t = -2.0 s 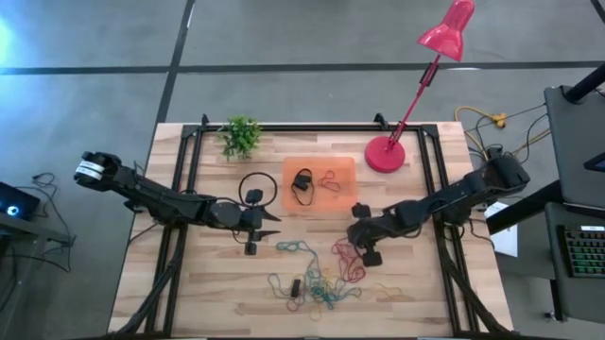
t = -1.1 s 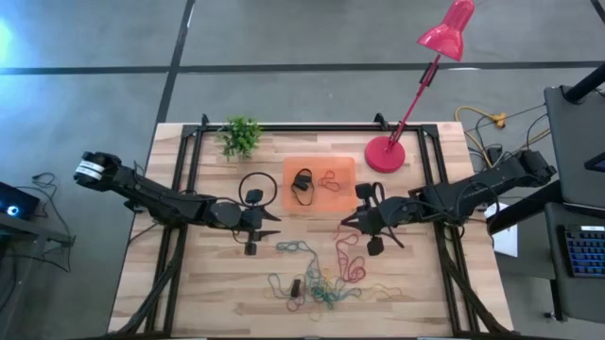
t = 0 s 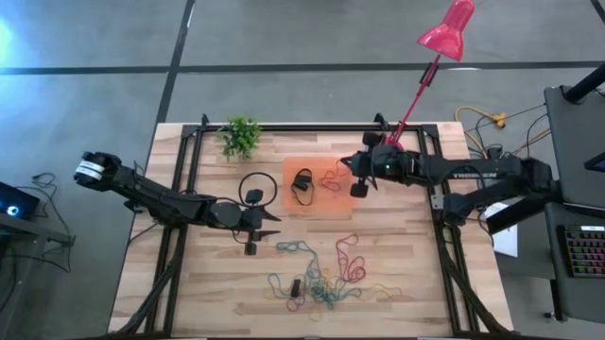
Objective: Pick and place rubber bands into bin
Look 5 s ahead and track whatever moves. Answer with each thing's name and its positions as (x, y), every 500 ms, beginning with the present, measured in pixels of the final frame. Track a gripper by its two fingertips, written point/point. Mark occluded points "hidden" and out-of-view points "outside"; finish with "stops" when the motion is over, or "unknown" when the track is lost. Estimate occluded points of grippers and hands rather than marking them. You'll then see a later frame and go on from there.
red rubber band: (338, 170) (338, 172) (337, 187) stops
robot's right gripper: (341, 160)/(341, 160) (342, 161)/(343, 160) (342, 167)/(344, 158) (342, 189)/(341, 179) (352, 234)/(351, 225) (350, 237)/(349, 228) (338, 251)/(336, 243) (337, 251)/(335, 244) (337, 248)/(335, 241) (339, 246)/(337, 240) (341, 241)/(341, 241)

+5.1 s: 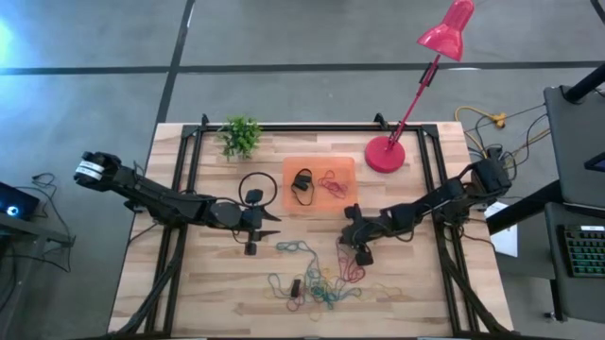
red rubber band: (343, 249) (335, 246) (331, 237) (338, 209) (343, 182) (344, 166) (339, 168) (334, 170) (332, 186) stops
robot's left gripper: (281, 222)/(280, 231) (281, 222)/(280, 231) (281, 222)/(280, 231) (281, 222)/(280, 231) (281, 222)/(280, 231) (281, 222)/(280, 231) (281, 222)/(280, 231) (281, 221)/(280, 231) (282, 221)/(281, 231) (282, 240)/(279, 248) (290, 246)/(287, 254)
robot's right gripper: (341, 241)/(341, 241) (335, 240)/(335, 240) (335, 226)/(335, 226) (339, 198)/(339, 198) (343, 166)/(343, 166) (345, 153)/(345, 153) (344, 160)/(344, 160) (337, 159)/(337, 159) (337, 168)/(339, 162) (343, 196)/(342, 187) (354, 233)/(352, 225)

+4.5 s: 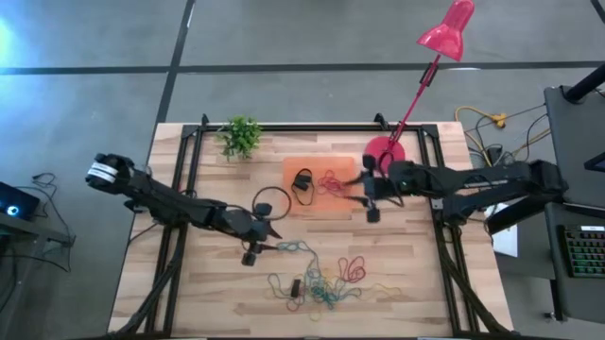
teal rubber band: (288, 246) (288, 246) (288, 246) (288, 246) (294, 246) (298, 227) (303, 217) (308, 207) (313, 197) stops
robot's left gripper: (282, 240)/(279, 248) (290, 246)/(287, 254) (291, 246)/(289, 254) (290, 249)/(290, 250) (295, 244)/(295, 244) (298, 220)/(298, 220) (303, 186)/(303, 186) (308, 185)/(308, 185) (305, 201)/(304, 207) (302, 237)/(299, 243) (313, 244)/(311, 249)
robot's right gripper: (343, 196)/(342, 187) (354, 233)/(352, 225) stops

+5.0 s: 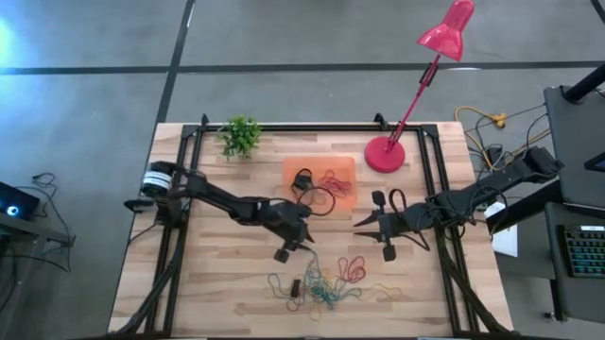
teal rubber band: (309, 256) (309, 256) (309, 256) (309, 257) (308, 258) (307, 259) (310, 259) (315, 240) (310, 194) stops
robot's left gripper: (313, 244)/(311, 249) (314, 248)/(311, 254) (311, 248)/(309, 254) (309, 246)/(306, 252) (303, 248)/(302, 250) (301, 251)/(301, 251) (305, 248)/(305, 248) (309, 227)/(309, 227) (308, 185)/(308, 185) (308, 180)/(308, 181) (307, 187)/(306, 195)
robot's right gripper: (354, 233)/(353, 228) (354, 233)/(353, 228) (354, 233)/(353, 228) (353, 233)/(353, 228) (353, 232)/(353, 228) (353, 232)/(353, 228) (354, 233)/(353, 228) (354, 233)/(353, 228) (353, 233)/(353, 228) (354, 233)/(353, 228) (355, 247)/(354, 242)

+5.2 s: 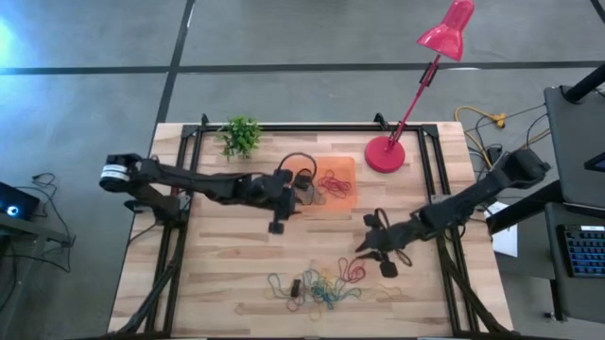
robot's left gripper: (302, 202)/(301, 211) (292, 218)/(291, 226) stops
robot's right gripper: (356, 258)/(355, 253) (369, 284)/(368, 280) (370, 290)/(369, 286) (362, 292)/(361, 288) (358, 283)/(358, 283) (354, 270)/(354, 270) (356, 273)/(356, 273) (356, 284)/(355, 277) (355, 284)/(355, 276) (356, 280)/(356, 280) (354, 272)/(354, 272)

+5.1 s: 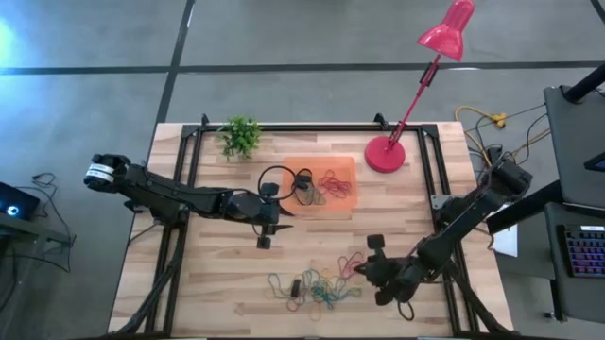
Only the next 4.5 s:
red rubber band: (354, 264) (345, 235) (337, 206) (330, 184) stops
robot's left gripper: (294, 216)/(293, 225) (294, 216)/(293, 225) (294, 216)/(293, 225) (293, 217)/(292, 225) (294, 216)/(293, 225) (294, 216)/(293, 225) (294, 216)/(293, 224) (295, 216)/(294, 224) (293, 210)/(292, 219) (290, 230)/(288, 238)
robot's right gripper: (354, 268)/(354, 268) (347, 223)/(347, 223) (338, 178)/(338, 178) (332, 177)/(332, 176) (330, 186)/(331, 177) (346, 236)/(344, 228) (352, 251)/(350, 244) (351, 250)/(350, 245) (349, 250)/(348, 245) (340, 252)/(339, 247)

